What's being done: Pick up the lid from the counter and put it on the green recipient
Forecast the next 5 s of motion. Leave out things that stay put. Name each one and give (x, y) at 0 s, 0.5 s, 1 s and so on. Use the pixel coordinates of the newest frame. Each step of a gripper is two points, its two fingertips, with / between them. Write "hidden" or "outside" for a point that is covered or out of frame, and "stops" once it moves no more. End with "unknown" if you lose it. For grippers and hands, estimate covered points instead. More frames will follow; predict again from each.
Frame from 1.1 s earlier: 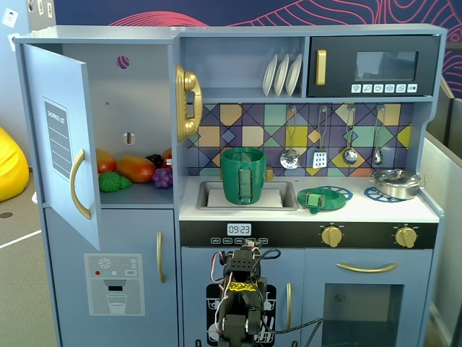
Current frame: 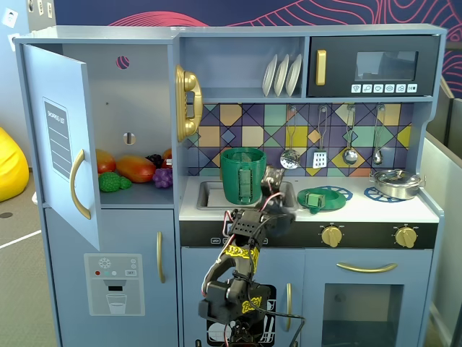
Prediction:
green lid: (321, 200) (321, 200) (321, 200) (322, 200) (323, 199) (311, 168) (271, 147) (246, 147) (241, 149) (242, 152) (243, 154)
black robot gripper: (274, 214)/(287, 216) (289, 209)/(304, 211) (303, 204)/(321, 206) (307, 201)/(323, 203) (309, 200)/(322, 201) (300, 169)/(312, 170) (264, 147)/(277, 149) (242, 147)/(255, 148) (238, 150)/(251, 150) (237, 152)/(253, 152) (235, 151)/(254, 151)

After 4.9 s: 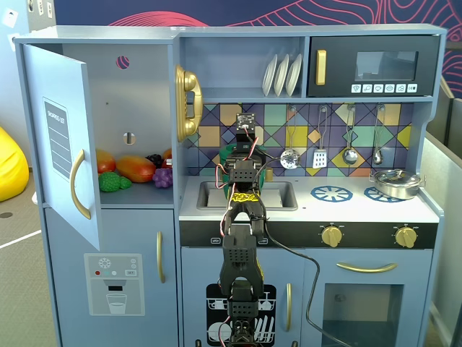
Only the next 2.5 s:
black robot gripper: (235, 154)/(254, 154) (232, 137)/(252, 137) (237, 197)/(250, 197) (241, 244)/(249, 244) (243, 254)/(249, 254) (243, 254)/(249, 254)

